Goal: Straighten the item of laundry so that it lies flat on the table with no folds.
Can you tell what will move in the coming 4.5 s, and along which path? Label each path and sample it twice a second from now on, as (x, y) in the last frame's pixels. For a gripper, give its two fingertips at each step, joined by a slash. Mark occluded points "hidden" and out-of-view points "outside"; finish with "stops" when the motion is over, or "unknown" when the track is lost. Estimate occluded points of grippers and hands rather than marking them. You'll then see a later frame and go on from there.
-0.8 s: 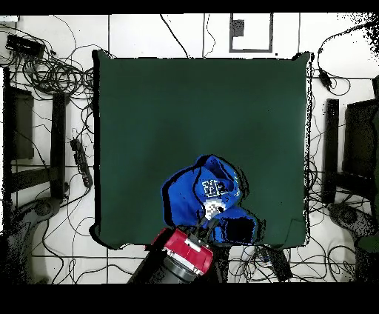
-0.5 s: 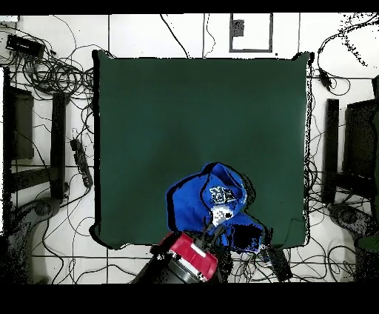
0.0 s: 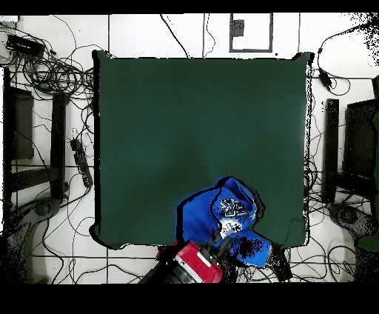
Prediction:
blue printed shirt: (221, 222) (217, 200) (219, 196) (221, 193) (224, 194) (228, 194) (230, 194) (232, 202) (226, 206) (218, 201)
gripper: (227, 230)/(228, 231) (219, 209)/(219, 210) (222, 203)/(222, 203) (226, 202)/(226, 202) (226, 203)/(226, 204) (233, 204)/(234, 204) (234, 203)/(234, 203) (237, 213)/(238, 213) (230, 218)/(230, 218) (231, 208)/(247, 220)

